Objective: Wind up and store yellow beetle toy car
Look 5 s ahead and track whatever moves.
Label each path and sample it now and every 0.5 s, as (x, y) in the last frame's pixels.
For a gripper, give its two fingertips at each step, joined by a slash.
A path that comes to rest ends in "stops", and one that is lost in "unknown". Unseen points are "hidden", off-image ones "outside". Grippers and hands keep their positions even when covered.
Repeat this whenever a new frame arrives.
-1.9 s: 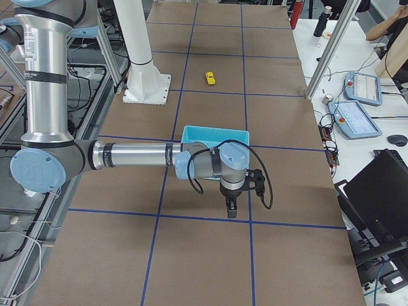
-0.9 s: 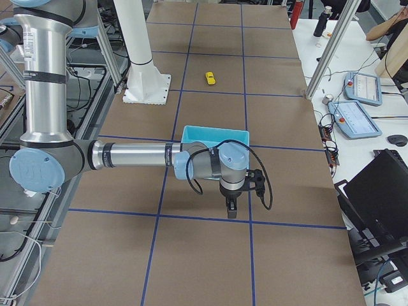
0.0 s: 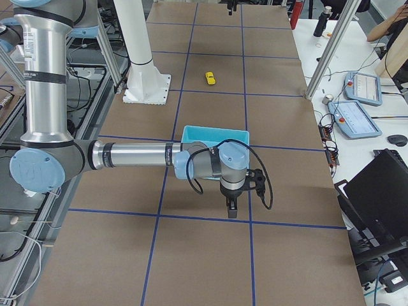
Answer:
robot's left gripper: (232, 14)/(228, 18) (229, 40)/(219, 42) (217, 57)/(205, 58) (219, 62)/(205, 62) (218, 68)/(205, 69) (217, 75)/(204, 76) (215, 78)/(202, 79) (216, 79)/(203, 81) stops

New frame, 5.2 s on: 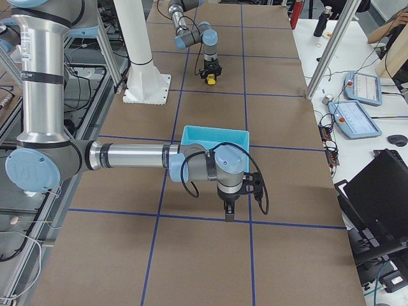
yellow beetle toy car: (211, 78) (210, 77) (213, 66) (216, 55) stops
robot's left gripper: (214, 82)/(204, 84) (212, 82)/(205, 83) (213, 72)/(206, 74) (219, 60)/(211, 61) stops

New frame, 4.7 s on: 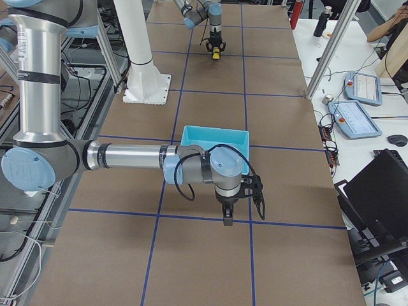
robot's left gripper: (217, 59)/(211, 59) (218, 58)/(211, 58) (217, 57)/(211, 57) (218, 56)/(211, 57) (218, 55)/(211, 56) (218, 55)/(212, 55) (218, 53)/(212, 53) (217, 52)/(211, 52) (217, 52)/(211, 52) (217, 51)/(211, 51) (220, 49)/(210, 49)

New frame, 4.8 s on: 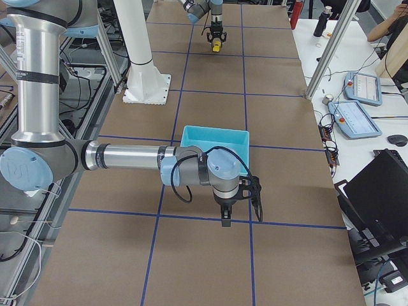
yellow beetle toy car: (217, 46) (213, 61) (210, 76) (207, 86) (207, 87) (207, 88) (207, 88) hidden hidden hidden hidden
robot's left gripper: (218, 50)/(211, 50) (223, 45)/(212, 46) (228, 38)/(217, 39) (232, 25)/(223, 29) (230, 18)/(224, 22) (230, 9)/(226, 14) (224, 3)/(223, 7) outside/(222, 3) outside/(221, 1) stops
robot's right gripper: (227, 198)/(227, 222) (227, 198)/(227, 222) (227, 198)/(227, 222) (227, 198)/(227, 222) (227, 198)/(227, 222) (228, 198)/(228, 221) (246, 169)/(252, 189) (249, 119)/(261, 132) (230, 90)/(245, 97) (216, 80)/(231, 84) (208, 78)/(222, 82)

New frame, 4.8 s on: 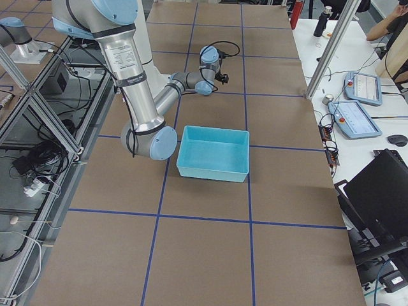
yellow beetle toy car: hidden hidden hidden (207, 88) (207, 88) (207, 88) (207, 88) (207, 88) (208, 87) (214, 86) (224, 84)
robot's right gripper: (209, 80)/(223, 83) (202, 76)/(216, 79) (199, 81)/(212, 82) (200, 82)/(214, 83) (204, 84)/(217, 85) (204, 84)/(218, 85) (203, 85)/(216, 86) (202, 84)/(215, 86) (205, 85)/(213, 86) (211, 82)/(217, 83) (222, 78)/(229, 79)

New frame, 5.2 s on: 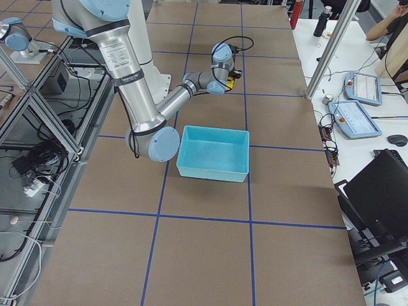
yellow beetle toy car: (229, 83) (225, 109) (221, 134) (223, 152) (216, 149) (212, 151) (209, 154) (208, 155) (207, 155) (207, 155) hidden
robot's right gripper: (227, 78)/(234, 79) (225, 91)/(233, 92) (218, 129)/(227, 129) (218, 146)/(227, 146) (211, 143)/(219, 143) (206, 143)/(215, 144) (203, 147)/(211, 147) (198, 147)/(215, 148) (206, 135)/(224, 137) (220, 126)/(234, 139) (237, 155)/(242, 175)

